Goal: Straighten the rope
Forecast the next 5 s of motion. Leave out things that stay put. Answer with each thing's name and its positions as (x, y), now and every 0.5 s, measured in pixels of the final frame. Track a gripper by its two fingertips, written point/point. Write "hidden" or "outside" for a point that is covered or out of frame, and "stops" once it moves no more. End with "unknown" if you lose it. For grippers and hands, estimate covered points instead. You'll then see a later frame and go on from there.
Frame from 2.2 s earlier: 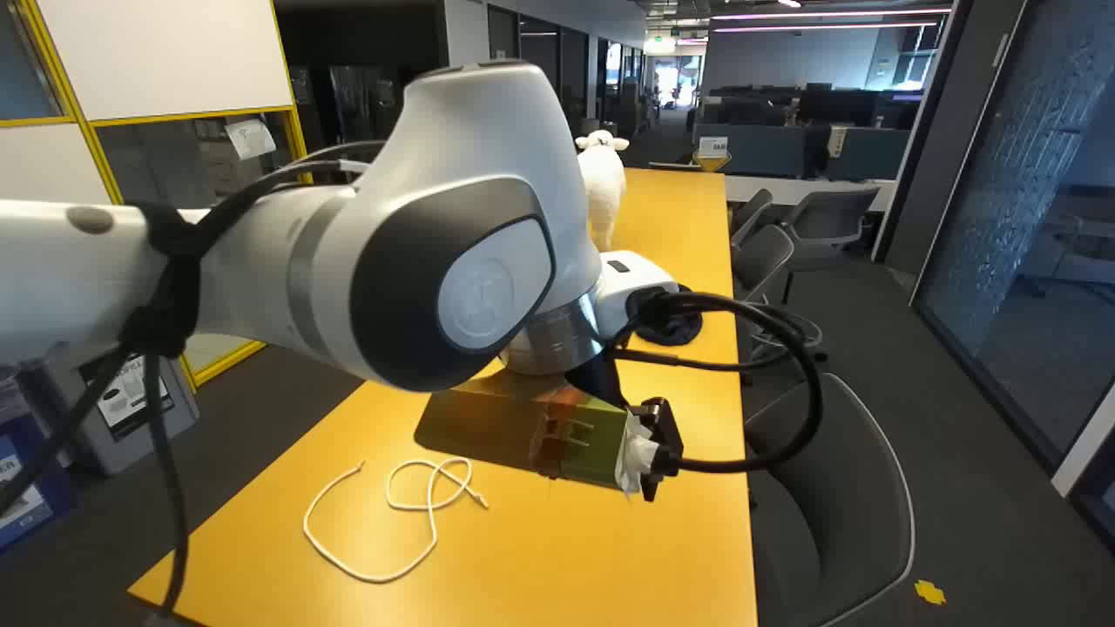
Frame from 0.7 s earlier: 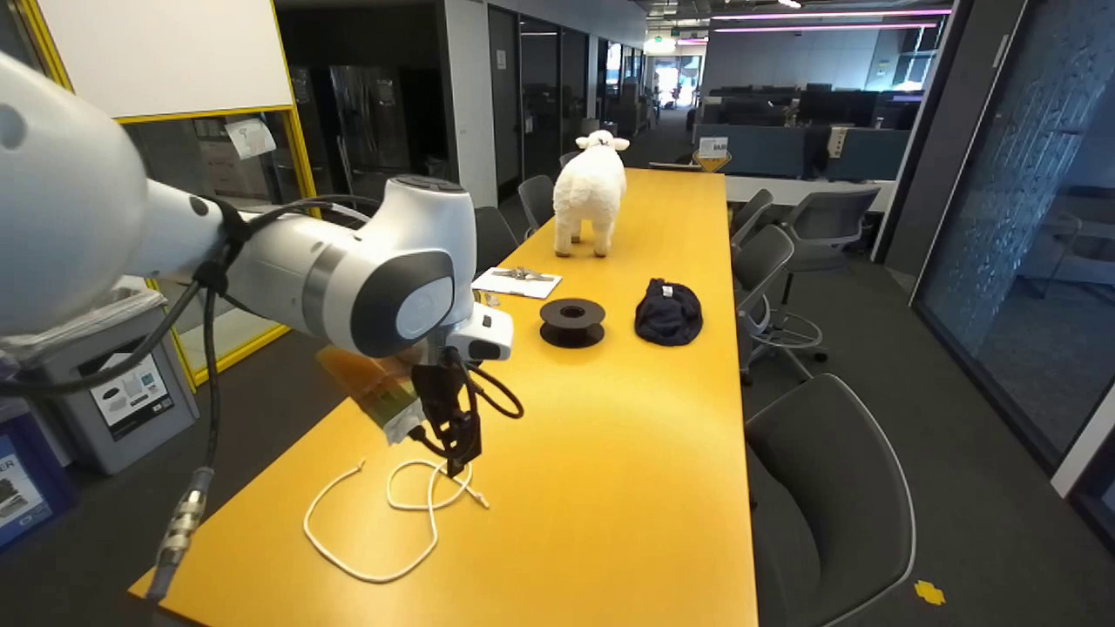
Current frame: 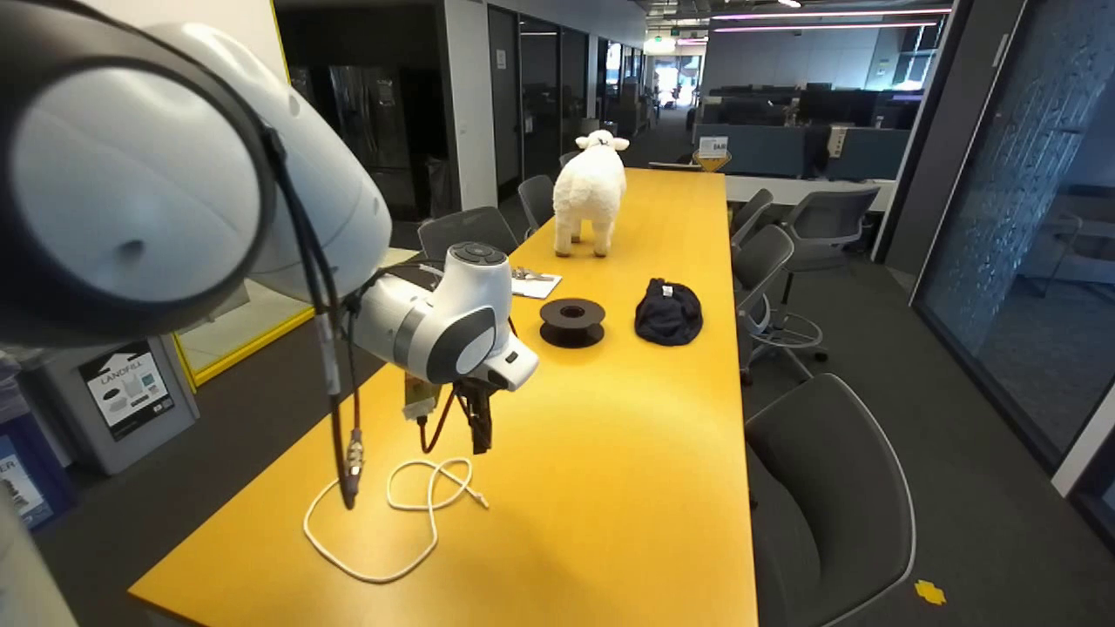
white rope: (399, 516) (399, 516) (399, 516) (399, 516) (399, 516) (401, 512) (406, 506) (415, 505) (437, 506) (458, 510) (463, 510)
gripper: (480, 451)/(472, 409) (453, 453)/(459, 415) (429, 462)/(438, 427) (446, 467)/(454, 433) (457, 466)/(465, 432) (464, 464)/(468, 444) (470, 453)/(470, 451) (492, 448)/(492, 447) (533, 442)/(533, 441) (570, 457)/(569, 455) (556, 431)/(555, 429)

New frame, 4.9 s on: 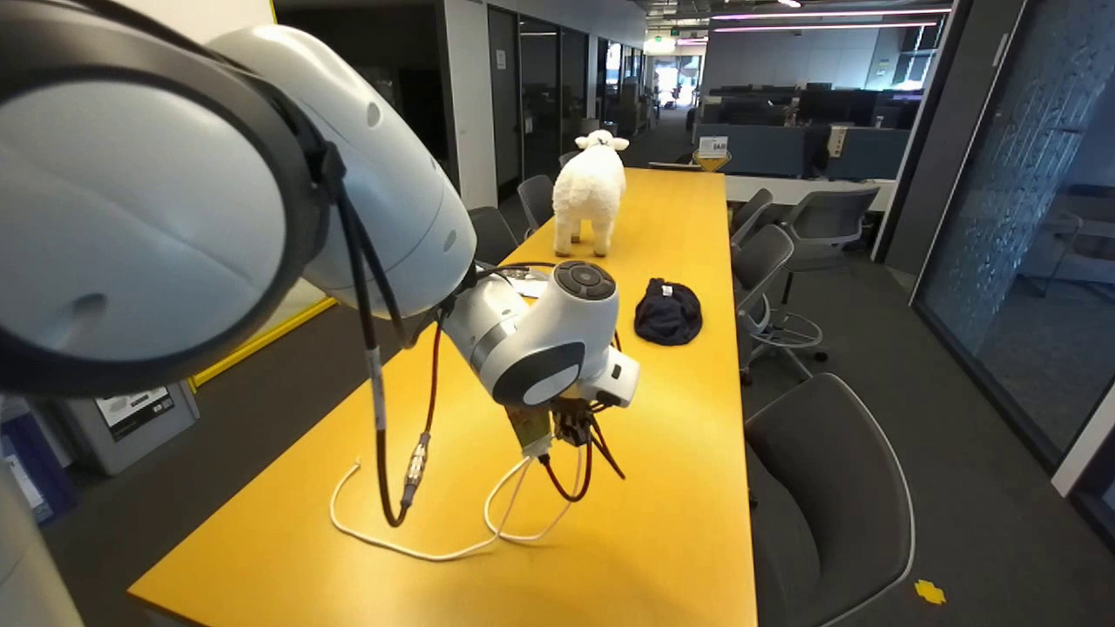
white rope: (463, 510) (464, 511) (467, 525) (469, 552) stops
gripper: (562, 438)/(561, 436) (553, 435)/(551, 434) (566, 530)/(564, 528) (569, 617)/(567, 615) outside/(564, 615) (630, 625)/(585, 584) (653, 620)/(597, 573) (573, 557)/(536, 517) (518, 553)/(491, 512) (523, 595)/(507, 544) outside/(539, 576)

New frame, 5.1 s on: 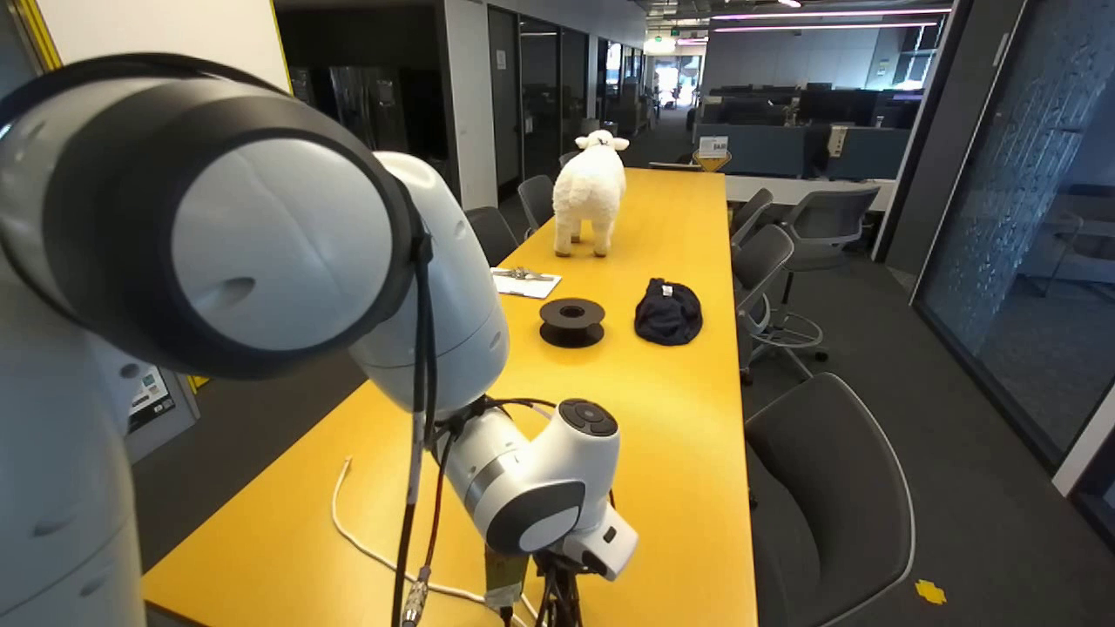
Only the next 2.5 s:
gripper: outside/(542, 578) outside/(537, 619) outside (563, 625)/(542, 569) (531, 520)/(491, 483) (498, 463)/(430, 440)

